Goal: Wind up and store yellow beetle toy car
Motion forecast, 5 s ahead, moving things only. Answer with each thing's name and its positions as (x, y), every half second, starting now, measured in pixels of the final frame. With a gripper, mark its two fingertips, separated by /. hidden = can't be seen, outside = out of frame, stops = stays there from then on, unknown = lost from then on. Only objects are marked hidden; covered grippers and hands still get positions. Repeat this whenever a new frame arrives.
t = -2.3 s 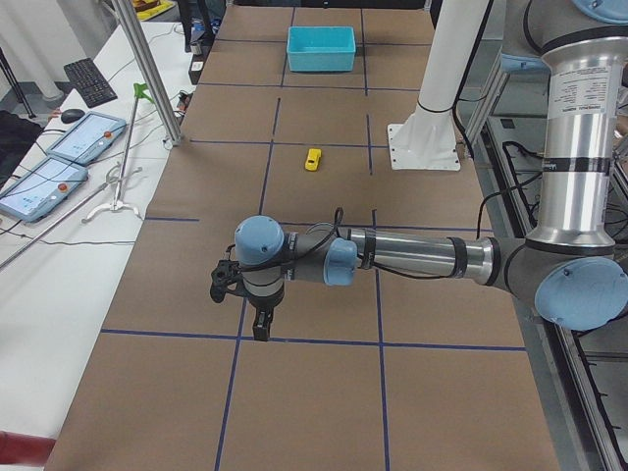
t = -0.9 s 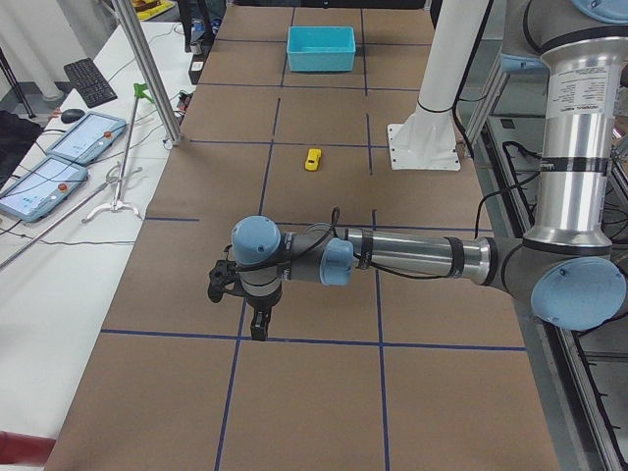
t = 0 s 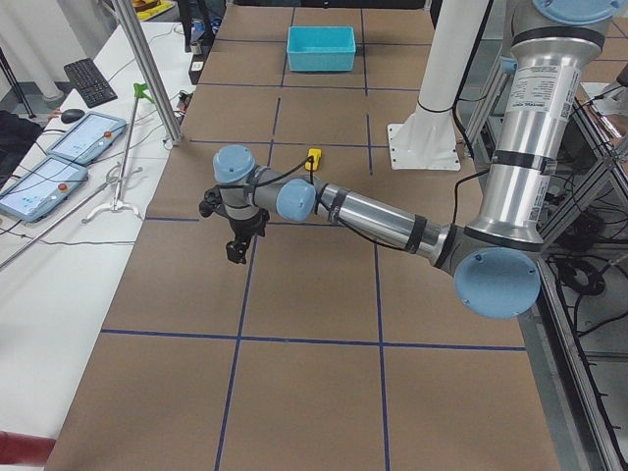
robot's left gripper: (244, 261)/(261, 236) (262, 201)/(286, 187) (279, 151)/(306, 148) (305, 140)/(329, 143) (315, 148)/(338, 150) (308, 149)/(330, 152) (298, 147)/(321, 151) (298, 149)/(320, 152) (304, 151)/(325, 153) stops

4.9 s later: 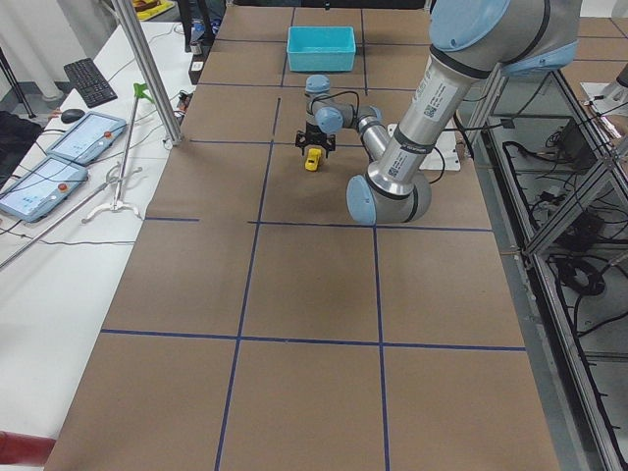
yellow beetle toy car: (313, 159) (311, 158) (309, 158) (305, 155) (303, 157) (301, 158) (301, 161) (301, 165) (301, 168) (301, 171) (301, 175)
robot's left gripper: (304, 155)/(326, 158) (304, 156)/(324, 158) (304, 156)/(314, 158) (301, 153)/(311, 155) (298, 150)/(309, 153) (296, 154)/(307, 156) (295, 158)/(306, 160) (297, 162)/(307, 164) (299, 164)/(309, 166) (297, 167)/(308, 168) (297, 171)/(308, 173)

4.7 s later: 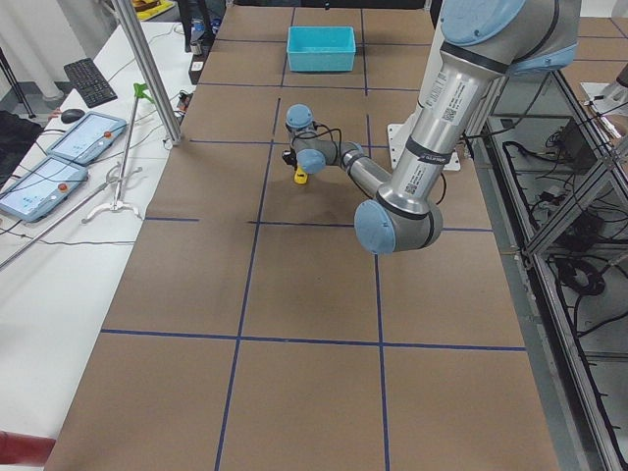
yellow beetle toy car: (301, 172) (301, 178) (301, 182) (304, 172) (307, 162) (311, 148) (316, 109) (319, 83) (320, 77) stops
robot's left gripper: (297, 169)/(308, 171) (297, 174)/(308, 175) (295, 182)/(306, 183) (296, 195)/(308, 196) (289, 198)/(311, 200) (287, 197)/(311, 199) (279, 190)/(304, 187) (263, 196)/(288, 186) (238, 220)/(256, 200) (237, 255)/(246, 228) (264, 310)/(272, 277)
robot's right gripper: (326, 9)/(321, 1) (326, 9)/(321, 1) (325, 9)/(321, 1) (325, 9)/(321, 1) (325, 9)/(321, 1) (325, 9)/(321, 1) (325, 9)/(320, 1) (324, 9)/(320, 1) (312, 15)/(306, 7) (316, 32)/(303, 25) (334, 49)/(318, 44)

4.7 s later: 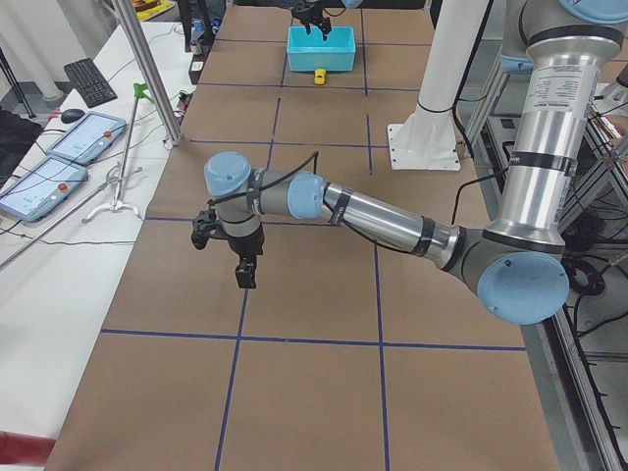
yellow beetle toy car: (320, 77) (320, 77) (320, 77) (320, 77) (320, 77) (320, 77) (320, 77) (320, 74) (320, 63) (320, 52) (320, 41)
robot's left gripper: (251, 285)/(258, 254) (275, 328)/(283, 294) (290, 350)/(297, 314) (296, 356)/(302, 319) (295, 355)/(301, 319) (293, 354)/(300, 318) stops
robot's right gripper: (324, 40)/(308, 34) (339, 54)/(323, 51) (338, 60)/(320, 57) (337, 58)/(317, 56) (330, 68)/(311, 66) (327, 75)/(309, 73) (327, 75)/(311, 74) (324, 75)/(316, 75) (325, 63)/(317, 63) (323, 54)/(314, 53) (323, 42)/(314, 41)

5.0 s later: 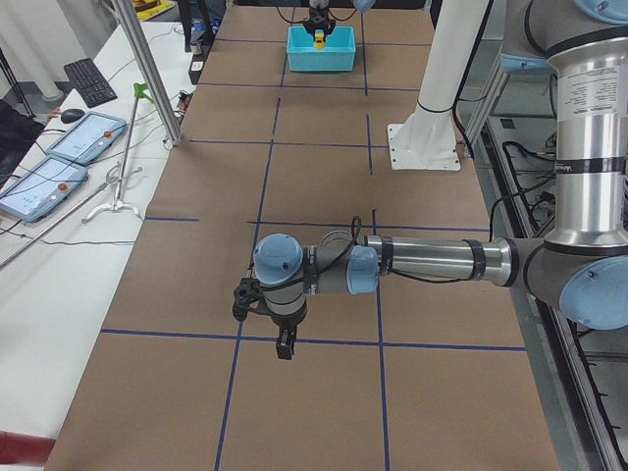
robot's right gripper: (323, 41)/(314, 41) (325, 32)/(317, 32) (328, 31)/(319, 31) (329, 36)/(320, 36) (327, 45)/(319, 45) (329, 48)/(322, 48) (335, 47)/(320, 47) (330, 36)/(313, 35) (321, 8)/(306, 3) outside outside

